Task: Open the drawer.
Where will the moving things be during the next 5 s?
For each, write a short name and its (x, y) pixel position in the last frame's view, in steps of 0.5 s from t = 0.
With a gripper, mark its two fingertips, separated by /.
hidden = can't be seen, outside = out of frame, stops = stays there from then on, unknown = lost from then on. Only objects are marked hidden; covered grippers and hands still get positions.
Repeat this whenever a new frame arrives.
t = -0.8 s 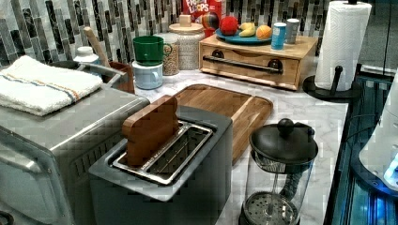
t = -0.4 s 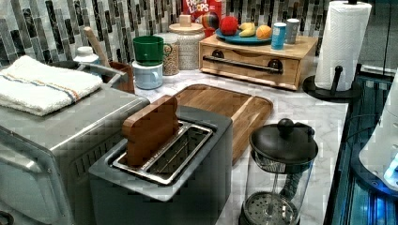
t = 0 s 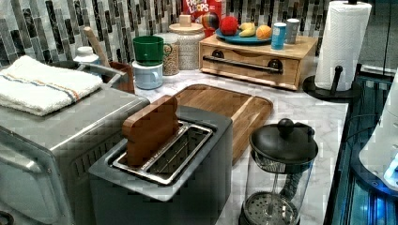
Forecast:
black robot gripper: outside outside (204, 39)/(224, 29) (209, 39)/(228, 30) (215, 40)/(231, 30) (217, 49)/(230, 40) (220, 59)/(234, 49) (223, 69)/(237, 57) (225, 78)/(239, 66) (237, 83)/(250, 71) (229, 78)/(243, 66)

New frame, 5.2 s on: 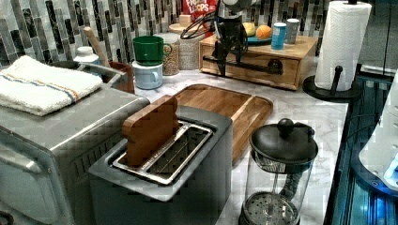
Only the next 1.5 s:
wooden drawer with black handle: (250, 63) (250, 64) (249, 66) (244, 73)
black robot gripper: (223, 76)/(238, 63) (220, 75)/(238, 63) (216, 75)/(237, 63) (200, 85)/(223, 73)

